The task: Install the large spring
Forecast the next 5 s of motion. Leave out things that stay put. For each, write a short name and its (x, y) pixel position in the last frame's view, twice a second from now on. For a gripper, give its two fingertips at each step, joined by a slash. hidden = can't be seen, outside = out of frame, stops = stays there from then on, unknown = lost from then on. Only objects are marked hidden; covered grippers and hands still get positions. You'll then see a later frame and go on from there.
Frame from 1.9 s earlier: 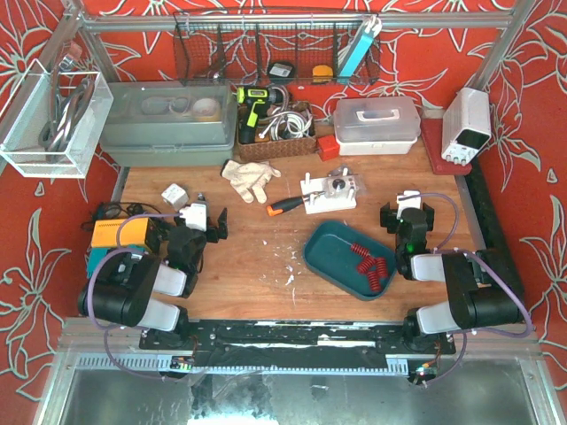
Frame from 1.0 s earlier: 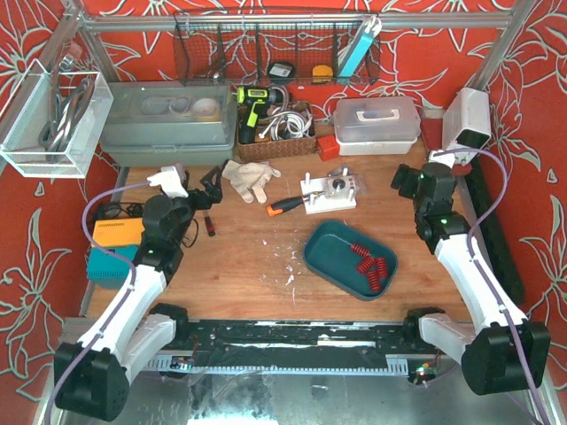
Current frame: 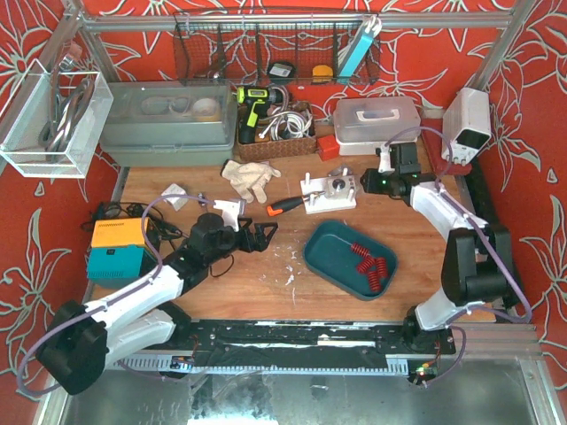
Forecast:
clear bag with metal part: (344, 186) (344, 186) (342, 185) (358, 180) (374, 176) (386, 174) stops
robot's left gripper: (252, 220)/(276, 225) (247, 223)/(273, 229) (247, 225)/(274, 231) (247, 225)/(274, 231) (247, 225)/(274, 231) (247, 225)/(274, 231) (247, 221)/(273, 228) (242, 219)/(270, 225) (277, 185)/(298, 200) (279, 183)/(288, 200) (284, 187)/(291, 206)
robot's right gripper: (360, 181)/(372, 182) (348, 181)/(360, 181) (350, 183)/(351, 183) (365, 173)/(366, 173) (396, 167)/(397, 167) (395, 173)/(408, 176) (385, 171)/(408, 177) (350, 212)/(381, 211) (354, 214)/(385, 212) (358, 212)/(390, 211) (359, 211)/(391, 210)

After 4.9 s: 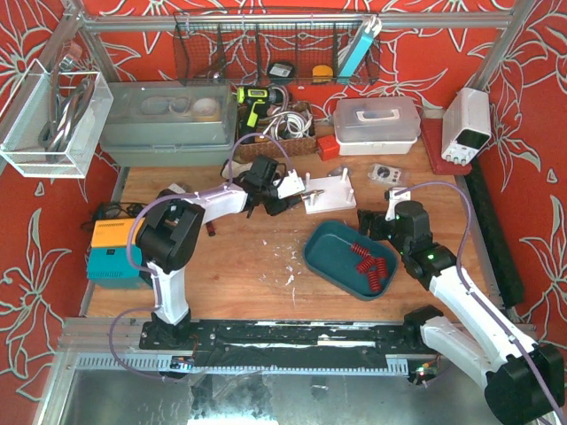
orange and black screwdriver: (295, 200) (294, 199) (294, 199) (296, 193) hidden (231, 183) (226, 193) (224, 198) stops
robot's left gripper: (283, 186)/(291, 206) (285, 194)/(291, 212) (287, 198)/(291, 209) (287, 195)/(292, 206) (279, 181)/(286, 191) (233, 180)/(246, 180) (218, 202)/(230, 199) (212, 203)/(233, 198) (228, 192)/(258, 188) (268, 226)/(295, 233) (254, 225)/(283, 235)
robot's right gripper: (359, 211)/(391, 210) (359, 211)/(391, 210) (359, 211)/(392, 210) (360, 212)/(392, 211) (360, 212)/(392, 212) (360, 212)/(392, 212) (360, 212)/(393, 212) (362, 211)/(394, 212) (374, 210)/(403, 221) (367, 236)/(386, 244) (367, 249)/(379, 255)

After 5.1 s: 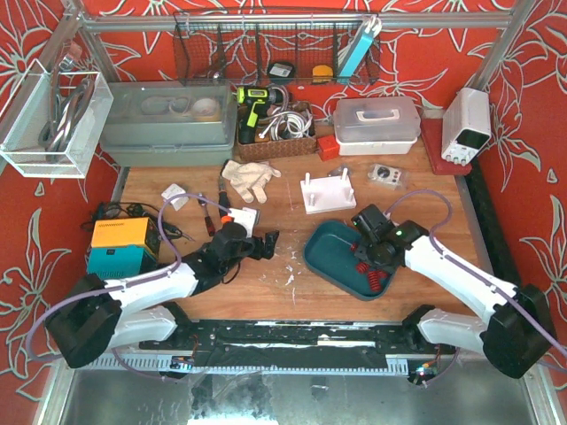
red spring: (365, 265) hidden hidden hidden (364, 235) (346, 228) (325, 222) (316, 230) stops
robot's left gripper: (248, 223)/(277, 232) (239, 226)/(269, 233) (239, 224)/(270, 231) (242, 224)/(272, 231) (250, 225)/(274, 232) (266, 234)/(282, 241) (283, 219)/(293, 224) (303, 216)/(315, 220) (309, 224)/(319, 228) stops
robot's right gripper: (363, 254)/(375, 260) (356, 260)/(368, 266) (356, 264)/(367, 270) (358, 264)/(367, 269) (359, 241)/(369, 245) (340, 230)/(350, 227) (317, 228)/(325, 222) (307, 233)/(314, 224) (307, 236)/(314, 226) (307, 237)/(314, 228) (306, 237)/(318, 223)

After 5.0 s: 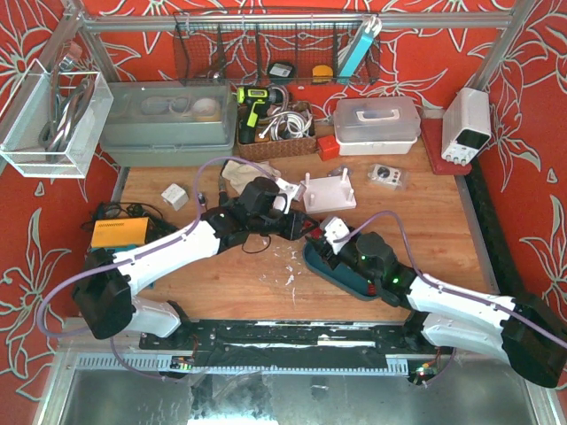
red spring: (313, 229) (310, 195) hidden hidden hidden hidden hidden (305, 182) stops
robot's left gripper: (309, 222)/(316, 225) (303, 189)/(312, 191) (300, 171)/(309, 173) (303, 162)/(312, 164) (303, 165)/(312, 167) (303, 172)/(311, 175) (293, 171)/(313, 175) (269, 200)/(298, 205) (249, 219)/(277, 226) (246, 212)/(274, 220) (245, 212)/(274, 220)
robot's right gripper: (305, 238)/(320, 221) (331, 222)/(365, 208) (358, 227)/(394, 220) (355, 229)/(390, 222) (355, 229)/(390, 221) (354, 229)/(389, 222) (350, 227)/(386, 220) (351, 225)/(374, 220) (350, 236)/(362, 230) (347, 247)/(356, 241) (346, 252)/(356, 246)

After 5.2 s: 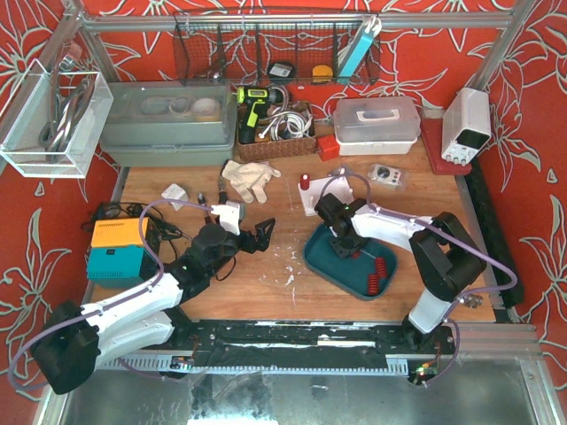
red spring: (352, 251) (342, 235) (321, 218) (295, 225) (281, 232) (282, 243) (284, 250) (286, 248) (289, 245) hidden hidden
robot's left gripper: (245, 212)/(273, 220) (246, 218)/(273, 226) (272, 225)/(286, 236) (278, 230)/(293, 244) (280, 232)/(291, 241) (287, 240)/(292, 248) (288, 248)/(293, 257) (288, 247)/(293, 257) (277, 226)/(299, 252) (264, 222)/(290, 238) (247, 215)/(276, 223)
robot's right gripper: (346, 251)/(354, 246) (338, 235)/(347, 231) (316, 212)/(325, 212) (283, 220)/(291, 220) (272, 230)/(281, 228) (276, 239)/(284, 236) (279, 249)/(295, 240) (278, 248)/(285, 244) (295, 221)/(304, 218) (341, 175)/(351, 175) (341, 160)/(350, 160)

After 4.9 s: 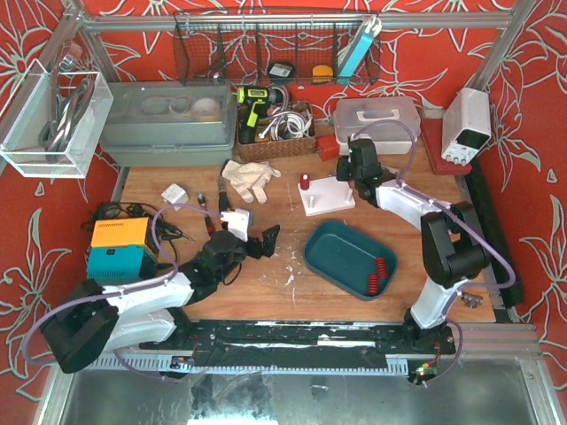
robot's right gripper: (343, 161)/(352, 161) (339, 158)/(348, 158) (339, 158)/(348, 158) (339, 162)/(348, 161) (338, 169)/(346, 169) (339, 168)/(358, 167) (351, 211)/(369, 210) (366, 243)/(381, 240) (374, 262)/(387, 258) (371, 265)/(383, 261) (369, 259)/(379, 255)

